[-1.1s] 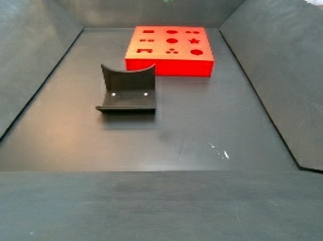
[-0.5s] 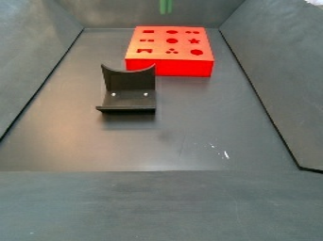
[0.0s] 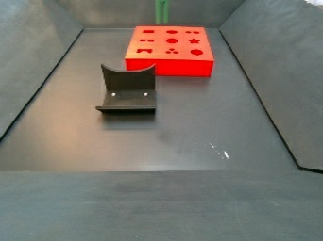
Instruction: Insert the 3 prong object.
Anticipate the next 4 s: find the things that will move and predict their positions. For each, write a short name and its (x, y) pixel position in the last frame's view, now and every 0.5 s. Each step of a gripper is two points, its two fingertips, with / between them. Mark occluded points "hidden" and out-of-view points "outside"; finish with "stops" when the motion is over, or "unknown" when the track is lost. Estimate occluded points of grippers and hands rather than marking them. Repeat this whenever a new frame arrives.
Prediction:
green three-prong peg: (161, 7) (156, 10) (162, 13) (168, 15) (167, 17) (170, 19) (173, 21) (173, 24) (174, 29)
robot gripper: outside outside outside outside outside outside (167, 0)/(182, 2) (166, 4)/(181, 7) (166, 12)/(183, 16)

